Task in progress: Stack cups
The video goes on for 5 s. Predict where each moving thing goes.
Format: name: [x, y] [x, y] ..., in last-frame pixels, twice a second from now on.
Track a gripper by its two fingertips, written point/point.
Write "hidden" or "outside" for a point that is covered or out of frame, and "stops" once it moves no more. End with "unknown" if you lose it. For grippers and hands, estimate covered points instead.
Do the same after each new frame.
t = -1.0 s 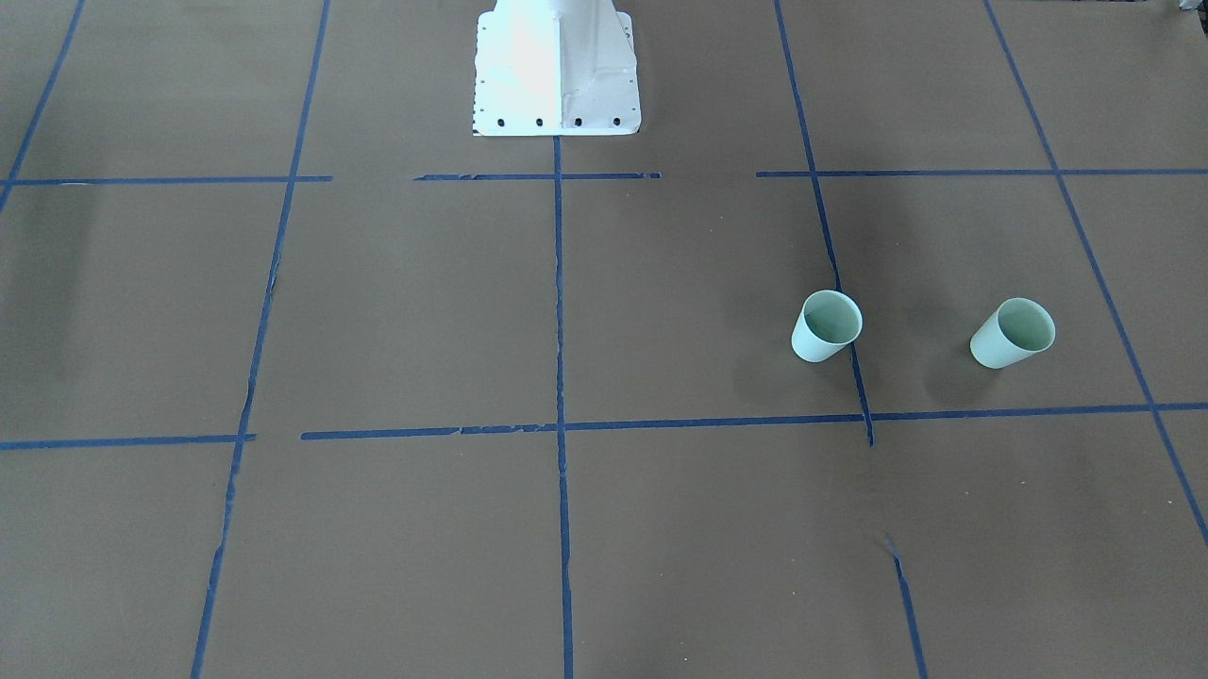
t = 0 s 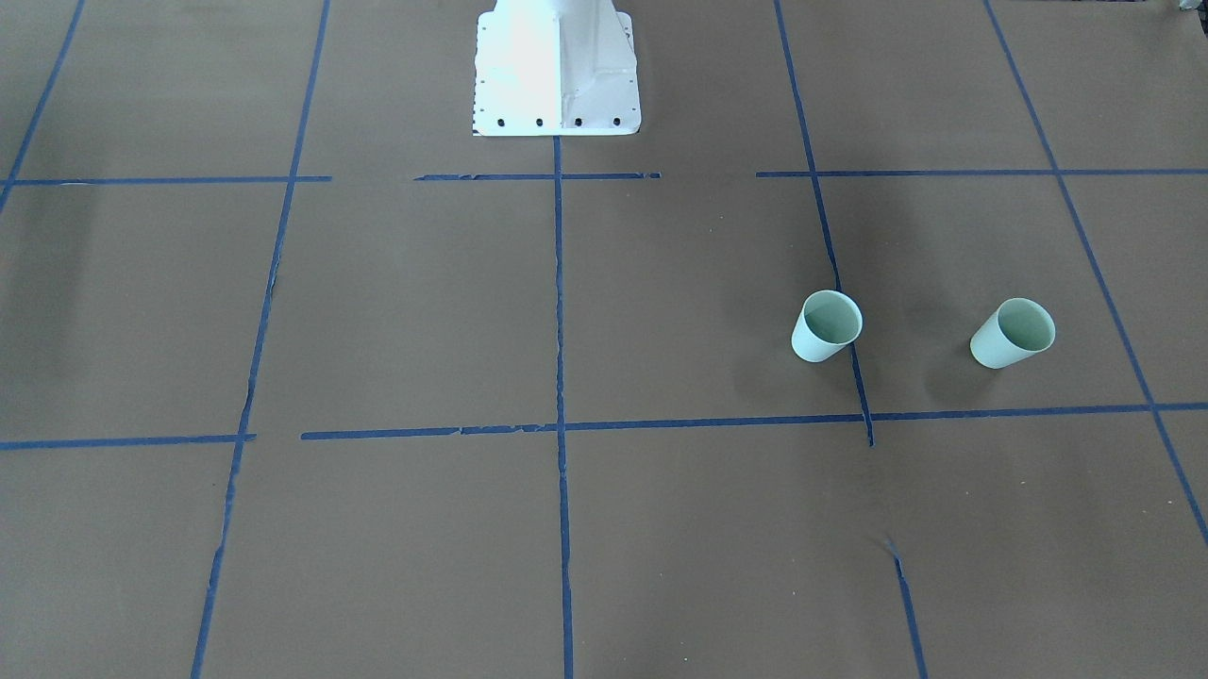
mint green cup: [1012, 334] [1012, 334] [1012, 334] [1012, 334] [1012, 334] [1010, 334] [993, 330] [976, 327] [953, 324] [894, 320] [849, 315]
robot's left gripper: outside outside [1180, 308]/[1115, 306] [1122, 317]/[1061, 319] [1102, 319]/[1043, 321] [1072, 322]/[1021, 322] [1040, 327]/[1032, 327] [1019, 323]/[1017, 323] [979, 318]/[978, 318] [894, 314]/[892, 314] [870, 301]/[868, 302]

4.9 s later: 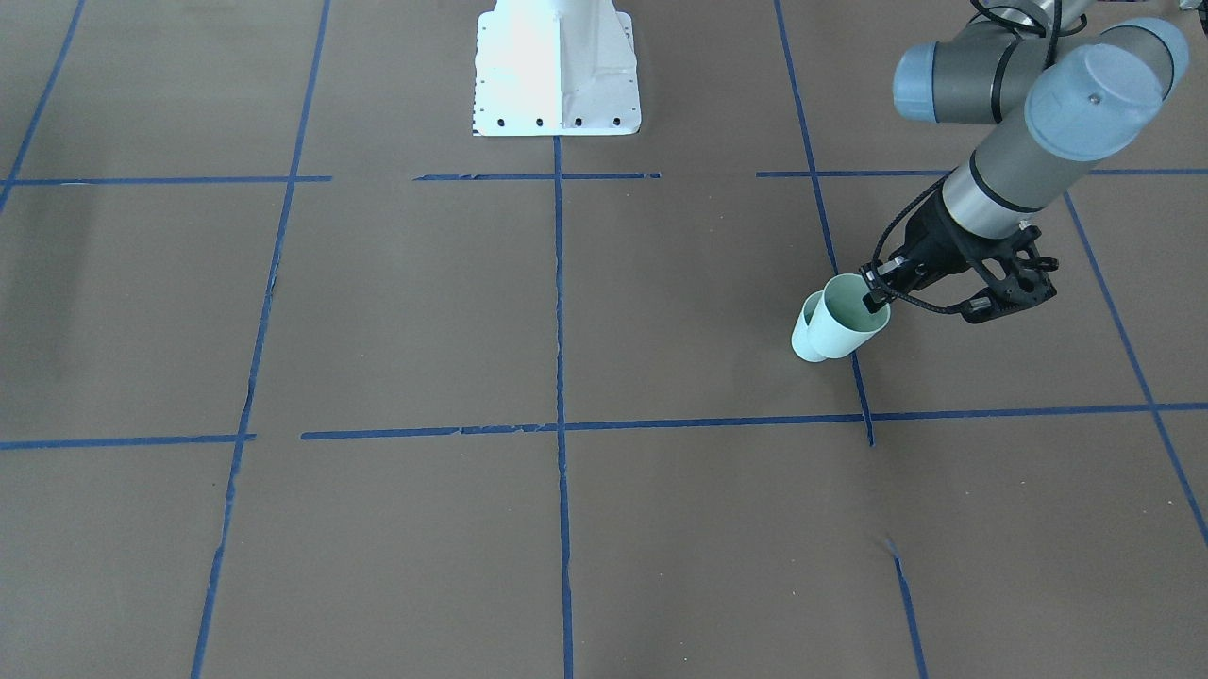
robot's left gripper: [871, 305]/[869, 306] [875, 289]/[874, 290] [880, 289]/[878, 289] [876, 288]/[874, 289] [878, 287]/[865, 290] [900, 284]/[861, 291] [1086, 294]/[1035, 293] outside outside outside outside

